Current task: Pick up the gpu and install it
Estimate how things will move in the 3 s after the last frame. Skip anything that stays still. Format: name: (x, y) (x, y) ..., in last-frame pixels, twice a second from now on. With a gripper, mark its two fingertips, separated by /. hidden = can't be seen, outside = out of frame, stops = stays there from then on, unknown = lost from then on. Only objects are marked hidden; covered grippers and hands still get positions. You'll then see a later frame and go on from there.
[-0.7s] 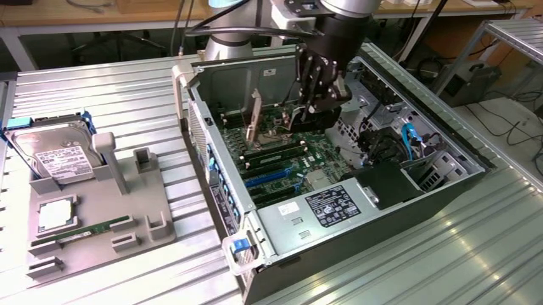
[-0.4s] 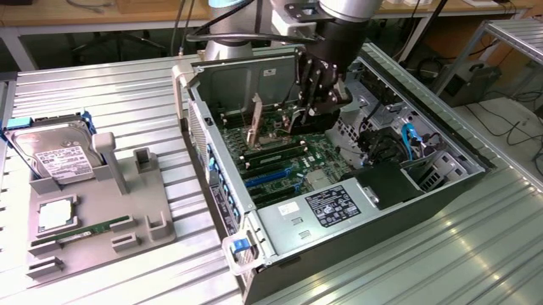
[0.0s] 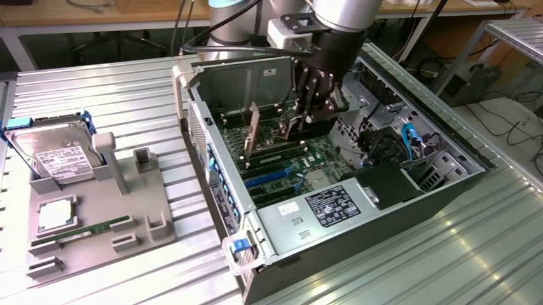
graphics card with metal bracket: (293, 130) (287, 137) (281, 143) (277, 148) stops
gripper: (300, 120)/(305, 127) (294, 128)/(299, 135) (287, 135)/(291, 142) (281, 139)/(286, 147) stops

